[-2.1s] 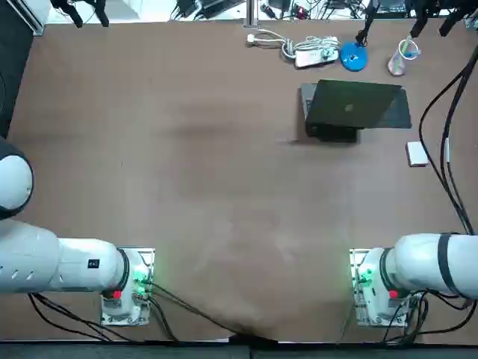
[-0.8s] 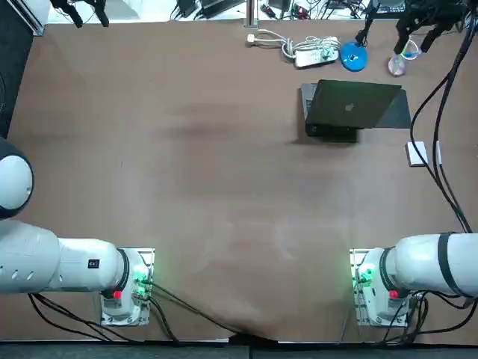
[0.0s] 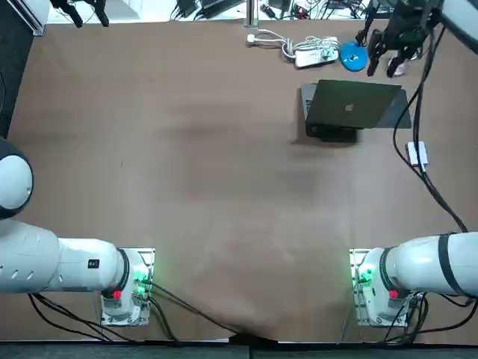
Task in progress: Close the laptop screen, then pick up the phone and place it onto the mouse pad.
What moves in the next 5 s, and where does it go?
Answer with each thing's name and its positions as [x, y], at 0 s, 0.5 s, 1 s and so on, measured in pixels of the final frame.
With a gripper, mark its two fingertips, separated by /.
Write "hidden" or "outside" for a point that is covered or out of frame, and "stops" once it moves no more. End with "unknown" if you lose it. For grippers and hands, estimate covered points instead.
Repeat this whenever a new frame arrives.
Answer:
gray Apple laptop: [349, 104] [349, 104] [349, 104] [349, 103] [348, 101] [347, 98] [345, 95] [344, 92] [341, 93] [337, 102] [336, 105]
right gripper: [370, 75]/[389, 76] [364, 89]/[375, 90] [363, 93]/[368, 93] [360, 90]/[366, 91] [358, 86]/[364, 87] [354, 85]/[360, 86] [350, 87]/[355, 87] [346, 88]/[350, 89] [341, 93]/[345, 93] [340, 97]/[344, 98] [348, 91]/[353, 92]

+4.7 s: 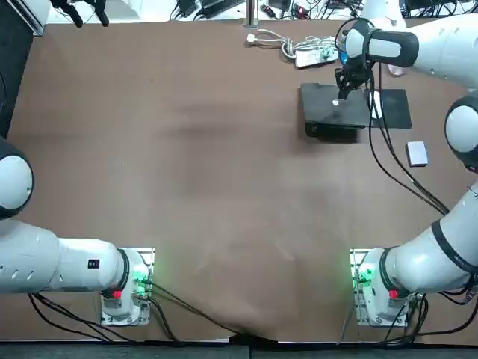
right gripper: [340, 98]/[344, 99] [353, 88]/[358, 89] [369, 79]/[375, 80] [398, 77]/[414, 79] [423, 88]/[446, 89] [428, 107]/[450, 108] [422, 125]/[443, 127] [417, 136]/[437, 137] [415, 141]/[435, 143] [414, 147]/[433, 148] [415, 150]/[434, 152]

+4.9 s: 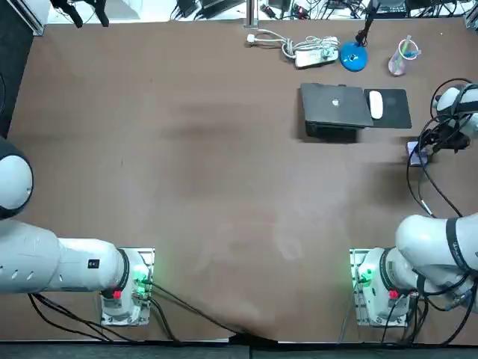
right gripper: [415, 150]/[434, 152] [416, 149]/[434, 153] [416, 148]/[435, 155] [415, 151]/[433, 157] [413, 154]/[431, 158] [412, 155]/[430, 159] [412, 155]/[428, 159] [414, 154]/[426, 159] [416, 153]/[425, 158] [417, 152]/[424, 156] [417, 152]/[428, 156]

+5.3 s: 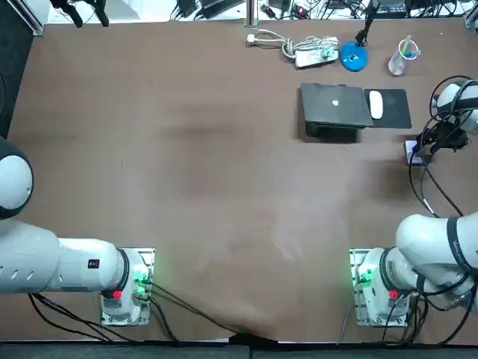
right gripper: [415, 150]/[431, 154] [410, 151]/[427, 153] [407, 153]/[425, 156] [406, 153]/[424, 155] [406, 153]/[423, 154] [406, 152]/[422, 152] [405, 152]/[422, 152] [405, 152]/[421, 152] [405, 151]/[420, 152] [409, 146]/[418, 152] [412, 144]/[419, 151]

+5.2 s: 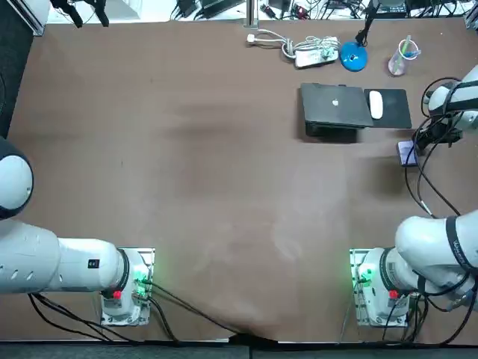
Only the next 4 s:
right gripper: [414, 144]/[419, 150] [416, 137]/[423, 144] [414, 133]/[423, 139] [401, 135]/[415, 136] [397, 135]/[410, 137] [400, 123]/[408, 124] [401, 107]/[405, 108] [390, 90]/[396, 91] [384, 73]/[394, 76]

